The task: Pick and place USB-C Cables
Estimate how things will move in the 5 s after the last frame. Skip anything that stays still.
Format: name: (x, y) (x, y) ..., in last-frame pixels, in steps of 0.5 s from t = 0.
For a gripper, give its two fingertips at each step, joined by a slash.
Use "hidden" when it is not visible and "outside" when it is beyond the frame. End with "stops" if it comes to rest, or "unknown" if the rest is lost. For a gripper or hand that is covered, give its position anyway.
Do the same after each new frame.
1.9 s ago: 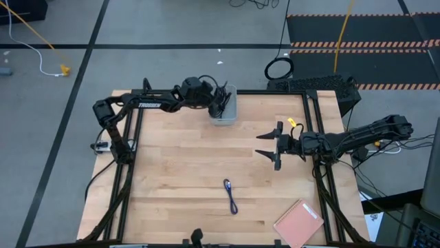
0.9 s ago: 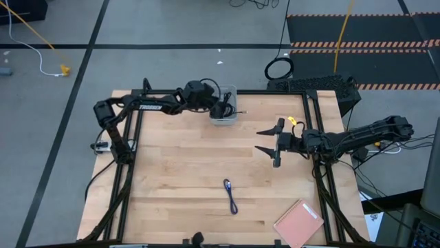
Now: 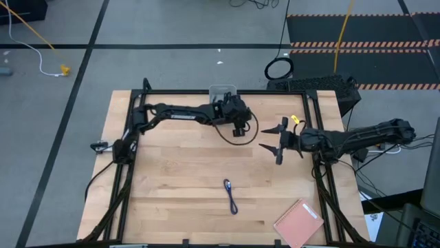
robot's left gripper: (247, 110)/(248, 118) (243, 108)/(244, 115) (247, 112)/(247, 113) (239, 102)/(240, 103) (227, 95)/(228, 97) (228, 95)/(230, 97) (224, 96)/(230, 102) (226, 90)/(231, 98) (235, 105)/(235, 110) (240, 103)/(241, 107) (239, 99)/(242, 109)

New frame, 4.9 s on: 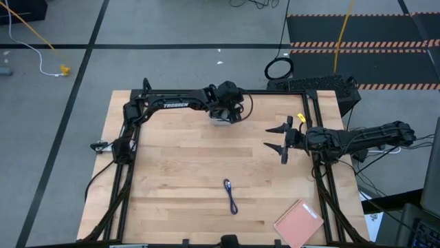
robot's left gripper: (238, 98)/(241, 107) (239, 100)/(242, 110) (239, 105)/(241, 110) (241, 106)/(241, 108) (233, 100)/(233, 101) (221, 97)/(222, 99) (217, 100)/(220, 103) (217, 101)/(221, 105) (218, 100)/(222, 105) (218, 90)/(224, 97) (209, 122)/(210, 127)

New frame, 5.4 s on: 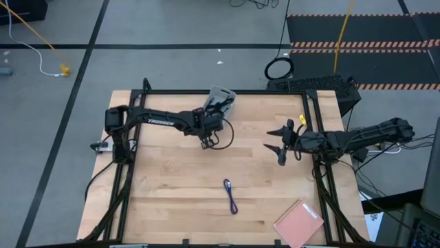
blue bundled USB cable: (230, 196) (230, 196) (230, 196) (230, 196) (230, 196) (230, 196) (230, 196) (230, 196) (233, 193) (236, 188) (238, 185)
robot's left gripper: (207, 126)/(208, 129) (221, 118)/(222, 121) (225, 125)/(226, 128) (223, 136)/(223, 139) (217, 152)/(217, 156) (216, 163)/(216, 167) (218, 170)/(218, 174) (218, 171)/(218, 175) (218, 171)/(218, 175) (219, 168)/(219, 172) (219, 164)/(219, 167)
robot's right gripper: (264, 144)/(267, 133) (264, 144)/(267, 134) (264, 144)/(267, 134) (256, 150)/(259, 141) (240, 178)/(243, 168) (231, 201)/(235, 190) (230, 205)/(235, 195) (227, 202)/(232, 192) (230, 194)/(234, 185) (232, 186)/(234, 180) (238, 192)/(241, 182)

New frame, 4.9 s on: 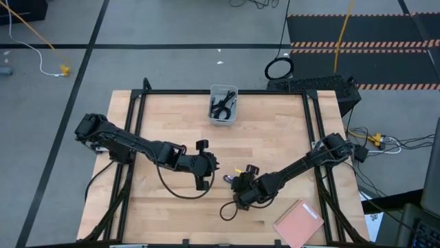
blue bundled USB cable: (238, 185) (239, 185) (238, 183) (238, 181) (237, 168) (235, 147) (233, 130) (230, 134) (237, 133) (238, 119) (231, 93)
robot's left gripper: (219, 164)/(219, 168) (219, 163)/(219, 167) (219, 162)/(220, 166) (219, 162)/(219, 166) (211, 158)/(211, 162) (201, 148)/(202, 152) (195, 142)/(196, 146) (193, 140)/(193, 144) stops
robot's right gripper: (237, 189)/(240, 180) (240, 192)/(243, 182) (241, 188)/(242, 183) (240, 182)/(240, 181) (240, 171)/(240, 170) (242, 145)/(242, 145) (234, 130)/(234, 129) (230, 133)/(230, 133) (240, 135)/(240, 135) (240, 123)/(240, 122) (230, 88)/(231, 88)

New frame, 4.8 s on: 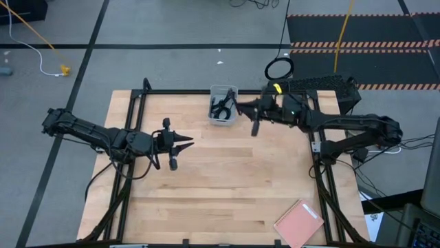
blue bundled USB cable: (236, 103) (223, 79) (221, 93) (225, 94) (226, 99) (223, 105) stops
robot's right gripper: (236, 105)/(236, 104) (223, 79)/(224, 79) (221, 95)/(221, 95) (225, 98)/(226, 98) (228, 102)/(229, 102) (225, 99)/(228, 97) (236, 129)/(237, 123) (257, 143)/(257, 142) (264, 152)/(264, 152) (268, 153)/(268, 153) (271, 154)/(271, 154)

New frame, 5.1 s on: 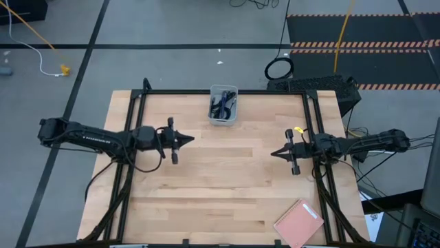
robot's left gripper: (195, 138)/(195, 139) (187, 140)/(187, 140) (182, 139)/(182, 140) (182, 139)/(182, 140) (182, 139)/(182, 140) (183, 143)/(183, 143) (178, 142)/(178, 142) (172, 144)/(172, 144) (174, 146)/(174, 146) stops
robot's right gripper: (271, 154)/(271, 154) (272, 154)/(272, 154) (275, 151)/(275, 151) stops

